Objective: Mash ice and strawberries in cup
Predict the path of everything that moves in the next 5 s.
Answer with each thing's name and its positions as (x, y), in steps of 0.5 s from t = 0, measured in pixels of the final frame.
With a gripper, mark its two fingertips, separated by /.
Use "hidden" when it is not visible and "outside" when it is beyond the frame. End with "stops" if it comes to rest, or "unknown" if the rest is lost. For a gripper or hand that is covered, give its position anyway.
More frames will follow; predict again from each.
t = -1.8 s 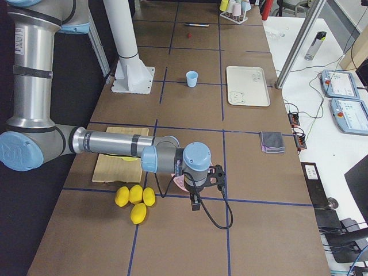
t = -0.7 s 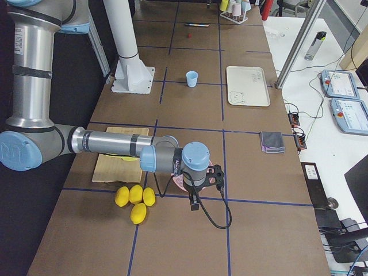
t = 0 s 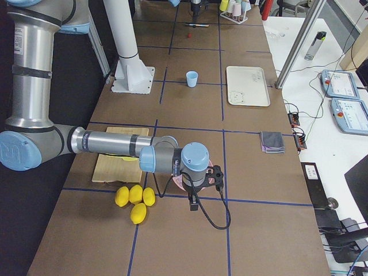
small red strawberry: (189, 35) (189, 35) (189, 35) (188, 35) (188, 36) (190, 36) (193, 36) (196, 36) (197, 42) (196, 50) (194, 62)
robot's left gripper: (195, 24)/(193, 29) (193, 28)/(192, 33) (190, 31)/(189, 36) (189, 33)/(187, 38) (189, 33)/(187, 38) (188, 36)/(188, 38) (190, 35)/(189, 36) (196, 36)/(195, 37) (201, 38)/(200, 40) (196, 49)/(196, 51) (193, 62)/(194, 65)

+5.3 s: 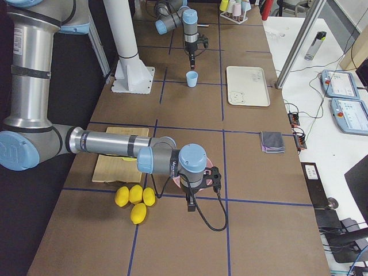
robot's left gripper: (192, 68)/(192, 71) (191, 70)/(192, 73) (191, 67)/(192, 74) (195, 51)/(195, 58) (207, 25)/(205, 31) (207, 8)/(204, 14) (206, 12)/(204, 17) (204, 18)/(204, 23) (203, 23)/(203, 27) (203, 25)/(203, 28) (204, 26)/(204, 27)

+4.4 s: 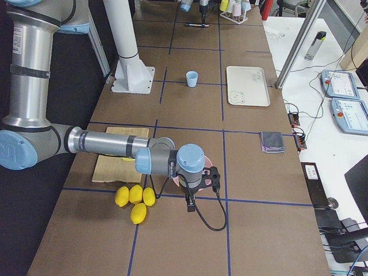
metal muddler with black tip: (197, 25) (201, 22) (206, 20) (211, 17) (215, 15) (211, 22) (205, 30) (199, 38) (197, 48) (197, 58) (195, 62)
robot's left gripper: (203, 25)/(203, 28) (204, 26)/(204, 27) (210, 23)/(209, 24) (217, 18)/(216, 19) (223, 13)/(221, 14) (224, 16)/(221, 16) (216, 25)/(212, 25) (202, 35)/(198, 35) (200, 47)/(195, 48) (202, 54)/(197, 54) (200, 58)/(196, 58)

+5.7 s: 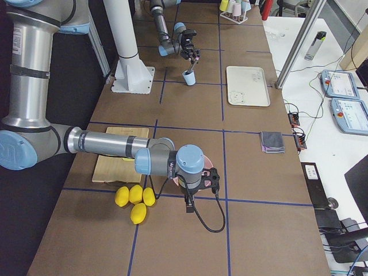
metal muddler with black tip: (192, 67) (192, 66) (195, 61) (199, 53) (202, 44) (200, 31) (198, 22) (199, 19) (199, 16) (198, 19) (198, 20)
robot's left gripper: (197, 63)/(193, 64) (197, 60)/(193, 60) (200, 53)/(196, 53) (207, 50)/(203, 50) (210, 44)/(207, 46) (208, 36)/(205, 38) (207, 21)/(205, 24) (208, 12)/(207, 15) (206, 17)/(205, 19) (204, 20)/(204, 22) (204, 21)/(204, 23)

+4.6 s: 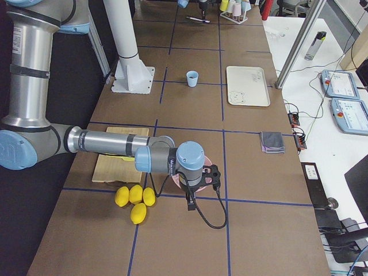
robot's left gripper: (204, 21)/(204, 23) (204, 21)/(204, 23) (205, 21)/(205, 23) (203, 24)/(203, 26) (203, 24)/(203, 28) (202, 23)/(201, 28) (204, 13)/(202, 19) outside/(204, 1) outside outside outside

